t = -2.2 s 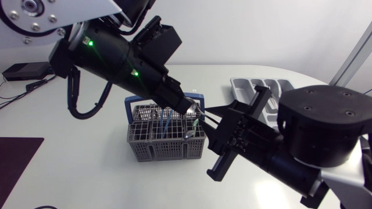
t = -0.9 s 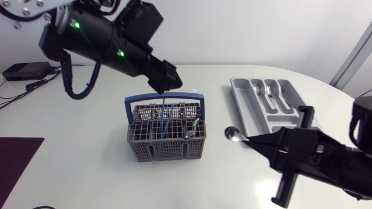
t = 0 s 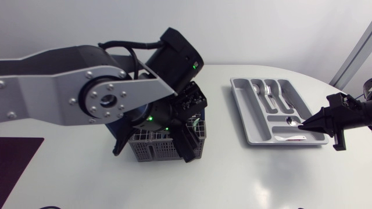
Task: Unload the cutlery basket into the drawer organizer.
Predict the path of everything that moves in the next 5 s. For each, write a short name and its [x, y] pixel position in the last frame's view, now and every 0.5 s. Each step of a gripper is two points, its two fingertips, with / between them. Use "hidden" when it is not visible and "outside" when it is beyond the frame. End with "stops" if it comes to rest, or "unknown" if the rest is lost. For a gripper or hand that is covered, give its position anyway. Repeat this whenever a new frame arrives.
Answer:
small metal spoon: [303, 125] [289, 135] [289, 137] [289, 137] hidden [289, 137] [289, 137] [289, 137] [289, 137] hidden hidden
robot's left gripper: [179, 119]/[193, 145] [179, 117]/[193, 141] [177, 117]/[190, 140] [183, 110]/[196, 134] [196, 109]/[208, 138] [197, 122]/[209, 153] [180, 111]/[193, 138] [179, 109]/[193, 137] [159, 85]/[180, 112] [135, 99]/[157, 122] [137, 96]/[158, 118]
robot's right gripper: [297, 129]/[297, 129] [289, 134]/[289, 131] [288, 136]/[288, 124] [287, 147]/[289, 124] [283, 150]/[286, 126] [283, 151]/[286, 126] [282, 151]/[285, 127] [280, 151]/[283, 126] [249, 152]/[249, 119] [217, 154]/[214, 118] [212, 168]/[210, 138]

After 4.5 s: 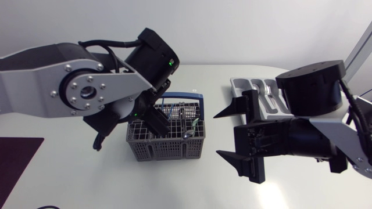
gray cutlery basket with blue handle: [166, 128] [166, 128] [167, 127] [170, 125] stops
blue chopstick: [161, 119] [161, 119] [163, 118] [166, 116] [166, 114] [167, 114] [167, 114] [167, 114] [167, 114] [167, 114] [169, 117]
robot's left gripper: [135, 99]/[157, 122] [137, 96]/[158, 118] [144, 94]/[163, 115] [146, 83]/[164, 104] [143, 79]/[161, 100] [150, 93]/[169, 115] [161, 98]/[179, 118] [166, 106]/[182, 125] [167, 107]/[181, 123] [172, 110]/[179, 119] [175, 112]/[178, 115]
robot's right gripper: [217, 154]/[214, 118] [212, 168]/[210, 138] [198, 161]/[198, 153] [192, 151]/[192, 147] [192, 147]/[192, 141] [206, 161]/[207, 133] [235, 159]/[239, 129] [239, 157]/[243, 127] [239, 158]/[242, 128] stops

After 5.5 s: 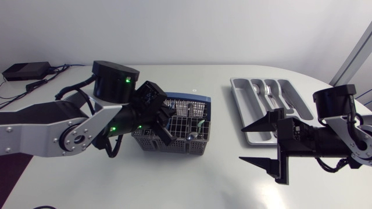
blue chopstick: [167, 118] hidden hidden [162, 118] [163, 118] [164, 118] [164, 118] [162, 118] [160, 118] [158, 115] [154, 102]
robot's left gripper: [173, 115]/[175, 117] [170, 110]/[179, 120] [159, 101]/[174, 117] [166, 103]/[175, 117] [168, 111]/[173, 119] [171, 110]/[174, 116] [173, 112]/[174, 114] [171, 112]/[172, 113] [165, 109]/[165, 110] [160, 106]/[161, 107] [153, 88]/[154, 90]
robot's right gripper: [238, 160]/[241, 131] [238, 160]/[240, 132] [237, 161]/[240, 132] [237, 162]/[240, 133] [237, 162]/[239, 134] [237, 162]/[239, 134] [229, 165]/[230, 136] [225, 166]/[226, 137] [218, 167]/[220, 138] [217, 169]/[218, 138] [214, 173]/[216, 139]

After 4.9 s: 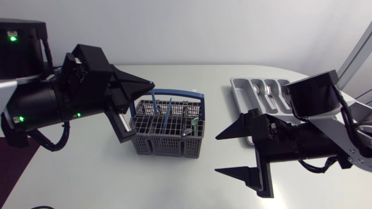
blue chopstick: [155, 106] [158, 95] [186, 107] [198, 110] [216, 108] [234, 106] [252, 103] [255, 104] [252, 107] [248, 111] [247, 113]
robot's left gripper: [155, 92]/[156, 93] [153, 76]/[154, 78] [185, 93]/[186, 94] [195, 86]/[196, 87] [199, 85]/[199, 86] [191, 71]/[202, 78] [154, 56]/[172, 70] [160, 100]/[171, 126] [166, 110]/[173, 139] [165, 107]/[174, 133] [162, 104]/[173, 125]
robot's right gripper: [214, 173]/[216, 139] [209, 168]/[211, 132] [207, 154]/[210, 121] [201, 139]/[203, 123] [201, 133]/[202, 129] [205, 139]/[205, 138] [247, 123]/[247, 123] [258, 118]/[259, 117] [253, 117]/[254, 116] [243, 116]/[256, 114] [236, 126]/[245, 114]

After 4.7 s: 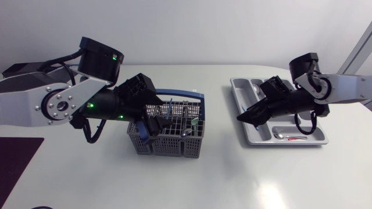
blue chopstick: [167, 117] [167, 117] [167, 117] [167, 117] [167, 112] [178, 108] [188, 104] [199, 100] [205, 105] [205, 103] [218, 105]
robot's left gripper: [163, 108]/[173, 131] [164, 108]/[173, 125] [166, 112]/[171, 120] [169, 114]/[171, 117] [171, 110]/[172, 112] [170, 97]/[171, 98] [178, 82]/[179, 83] [202, 90]/[203, 91] [209, 95]/[211, 96] [208, 92]/[210, 94] [187, 75]/[205, 85]
robot's right gripper: [237, 120]/[248, 112] [229, 136]/[237, 119] [226, 141]/[234, 122] [224, 144]/[231, 124] [221, 149]/[228, 127] [220, 151]/[226, 126] [218, 147]/[224, 120] [209, 136]/[214, 111] [200, 123]/[203, 110] [200, 120]/[200, 118] [208, 122]/[208, 121]

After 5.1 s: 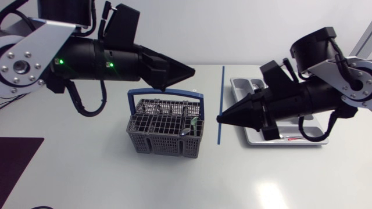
blue chopstick: [221, 105] [254, 106] [254, 107] [250, 113] [247, 117] stops
robot's left gripper: [178, 70]/[198, 80] [174, 96]/[193, 121] [174, 108]/[190, 137] [183, 110]/[197, 138] [192, 108]/[203, 130] [192, 117]/[202, 133] [188, 121]/[198, 135] [189, 121]/[196, 132] [191, 123]/[194, 126] [195, 121]/[197, 123] [193, 111]/[195, 113]
robot's right gripper: [217, 120]/[217, 120] [251, 116]/[251, 115] [254, 113]/[254, 113] [247, 118]/[259, 115] [249, 118]/[265, 114] [247, 123]/[263, 119] [247, 124]/[263, 120] [246, 124]/[261, 119] [245, 125]/[261, 120] [246, 125]/[261, 121] [241, 126]/[256, 117]

